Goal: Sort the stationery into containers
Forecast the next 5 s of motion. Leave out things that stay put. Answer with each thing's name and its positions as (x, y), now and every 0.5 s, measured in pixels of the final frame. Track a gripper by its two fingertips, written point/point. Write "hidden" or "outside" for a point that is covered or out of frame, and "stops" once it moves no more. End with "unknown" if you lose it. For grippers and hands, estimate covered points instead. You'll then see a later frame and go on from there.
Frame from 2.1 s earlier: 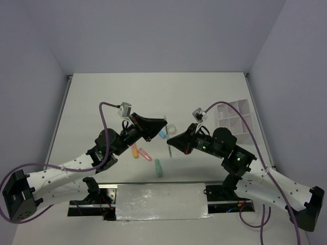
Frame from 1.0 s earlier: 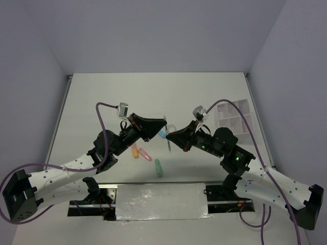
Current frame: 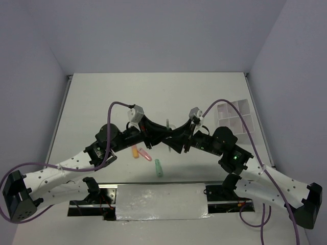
thin green pen: (169, 135) (168, 136) (168, 136) (168, 137) (168, 136) (167, 131) (165, 128) (163, 125) (167, 118) hidden hidden
robot's left gripper: (172, 130)/(173, 132) (168, 122)/(175, 135) (164, 114)/(171, 125) (168, 118)/(171, 123) (170, 119)/(171, 121) (167, 116)/(168, 117) (165, 111)/(166, 113) (166, 112)/(167, 113) (147, 110)/(162, 112) (110, 118)/(130, 115) (102, 136)/(123, 137)
robot's right gripper: (162, 140)/(165, 133) (162, 140)/(162, 139) (161, 140)/(161, 139) (160, 141)/(160, 140) (160, 141)/(161, 140) (161, 134)/(161, 133) (159, 130)/(159, 129) (154, 130)/(155, 129) (158, 122)/(159, 121) (220, 93)/(222, 93) (251, 92)/(252, 92)

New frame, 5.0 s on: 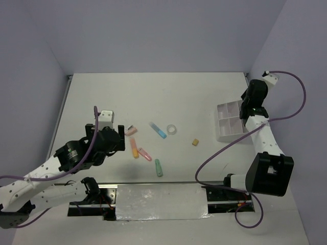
robot's left gripper: (102, 136)/(123, 137) (106, 136)/(126, 139) (108, 136)/(127, 139) (107, 136)/(127, 139) (100, 133)/(120, 134) (94, 131)/(114, 129) (96, 132)/(116, 130) (98, 132)/(117, 131) (99, 131)/(119, 130) stops
robot's right gripper: (251, 92)/(252, 92) (250, 97)/(252, 98) (248, 103)/(250, 104) (246, 102)/(251, 105) (226, 80)/(236, 84) (191, 113)/(208, 116) (191, 137)/(205, 140) (192, 141)/(200, 144) (194, 137)/(197, 138) (227, 100)/(231, 100) (231, 105)/(235, 105)

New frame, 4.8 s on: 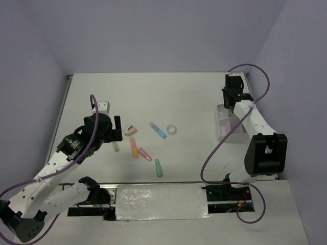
white rectangular eraser: (116, 146) (116, 146) (116, 146) (116, 146) (116, 146) (115, 147) (131, 143) (149, 136) (155, 133) (191, 112) hidden
robot's left gripper: (101, 131)/(120, 131) (101, 131)/(120, 131) (98, 132)/(117, 130) (104, 143)/(119, 138) (108, 148)/(119, 143) (111, 145)/(115, 143) (126, 139)/(129, 137) (148, 132)/(150, 130) (148, 133)/(154, 129) (124, 115)/(139, 107) (109, 137)/(128, 137)
robot's right gripper: (231, 105)/(235, 104) (230, 107)/(236, 106) (205, 99)/(220, 96) (182, 110)/(199, 106) (183, 119)/(200, 115) (181, 122)/(198, 117) (158, 141)/(171, 135) (151, 138)/(156, 136) (153, 136)/(153, 136) (196, 113)/(197, 113) (229, 103)/(230, 103)

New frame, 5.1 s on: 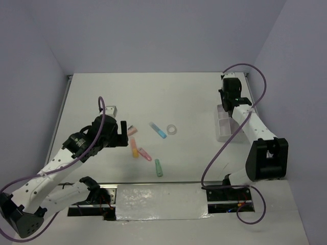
clear tape roll: (172, 130) (172, 130) (172, 130) (172, 130) (172, 130) (171, 129) (170, 128) (168, 125) (167, 124) (167, 127) (167, 136)
robot's left gripper: (109, 138)/(127, 138) (109, 137)/(127, 137) (109, 136)/(127, 137) (108, 136)/(126, 136) (106, 135)/(124, 134) (108, 134)/(126, 133) (110, 134)/(128, 133) (122, 132)/(139, 131) (157, 125)/(166, 124) (165, 126)/(167, 126) (168, 134)/(168, 137)
robot's right gripper: (230, 103)/(231, 102) (233, 108)/(234, 108) (224, 111)/(241, 109) (209, 103)/(227, 99) (183, 107)/(195, 105) (175, 128)/(180, 128) (172, 128)/(176, 127) (174, 128)/(174, 128) (168, 122)/(168, 122) (166, 128)/(180, 124) (167, 139)/(169, 131)

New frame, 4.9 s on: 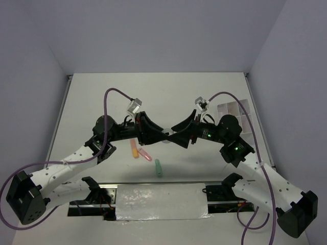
clear tape roll: (167, 135) (167, 137) (181, 121) hidden hidden hidden hidden hidden hidden hidden hidden
robot's left gripper: (168, 133)/(168, 135) (168, 134)/(168, 137) (157, 113)/(167, 118) (117, 113)/(136, 112) (104, 127)/(124, 127) (104, 127)/(123, 127) (104, 127)/(123, 127) (98, 128)/(118, 126) (100, 125)/(119, 124) (118, 122)/(134, 126) (121, 128)/(135, 133)
robot's right gripper: (167, 137)/(171, 129) (167, 140)/(167, 137) (168, 134)/(169, 132) (215, 103)/(219, 104) (225, 104)/(229, 104) (223, 109)/(226, 110) (219, 108)/(226, 109) (168, 114)/(183, 109) (153, 130)/(169, 124) (173, 130)/(189, 124) (177, 137)/(191, 128)

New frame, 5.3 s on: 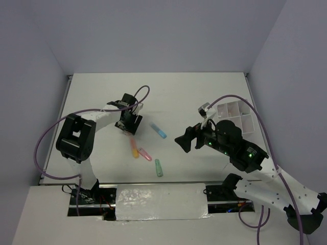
pink mini stapler: (128, 131) (129, 126) (153, 118) (174, 138) (172, 136) (173, 136) hidden hidden hidden hidden hidden
robot's left gripper: (123, 129)/(134, 134) (126, 128)/(131, 130) (150, 117)/(155, 122) (174, 135)/(177, 142) (173, 130)/(177, 137) (168, 125)/(178, 142) (126, 132)/(143, 143) (126, 140)/(142, 152) (123, 140)/(139, 151) (123, 142)/(139, 154) (118, 140)/(136, 150)
robot's right gripper: (175, 139)/(189, 129) (176, 137)/(190, 130) (172, 124)/(186, 120) (170, 125)/(179, 123) (171, 133)/(175, 131) (178, 127)/(182, 125) (225, 115)/(231, 114) (242, 119)/(247, 118) (244, 121)/(249, 121) (242, 123)/(252, 121) (228, 109)/(248, 110)

